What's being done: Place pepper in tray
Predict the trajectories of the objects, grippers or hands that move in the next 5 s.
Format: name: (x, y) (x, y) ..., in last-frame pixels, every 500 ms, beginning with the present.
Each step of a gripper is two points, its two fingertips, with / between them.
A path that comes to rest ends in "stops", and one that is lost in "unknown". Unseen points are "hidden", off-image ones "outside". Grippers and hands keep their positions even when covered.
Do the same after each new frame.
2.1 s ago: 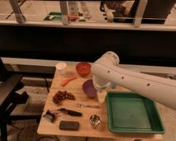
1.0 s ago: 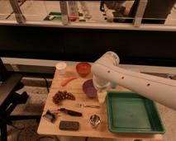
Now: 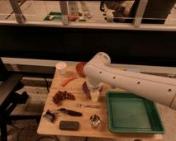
robot's right gripper: (94, 99)/(88, 81) (90, 99)/(84, 81) (89, 99)/(84, 81) (88, 98)/(84, 80) (87, 97)/(83, 80) (86, 97)/(82, 80) (85, 97)/(81, 80) (83, 93)/(77, 77) (77, 90)/(70, 75) (76, 88)/(68, 73) (74, 88)/(66, 73)

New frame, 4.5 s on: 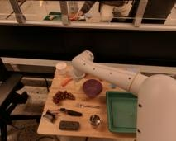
robot's right gripper: (76, 88)/(68, 73) (74, 88)/(66, 73) (74, 87)/(66, 72) (72, 86)/(63, 73) (70, 86)/(62, 74) (70, 86)/(63, 74) (70, 86)/(63, 76) stops

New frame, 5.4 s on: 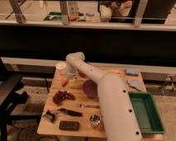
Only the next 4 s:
red-orange chili pepper: (68, 81) (68, 82) (68, 82) (70, 83) (74, 79) (85, 83) (97, 89) (109, 95) (121, 101)
robot's right gripper: (69, 85)/(64, 78) (68, 82)/(67, 81) (68, 82)/(67, 81) (68, 82)/(68, 81) (74, 78)/(73, 78) (86, 74)/(86, 73) (104, 79)/(104, 78) (121, 94)/(121, 93) (125, 101)/(125, 99)

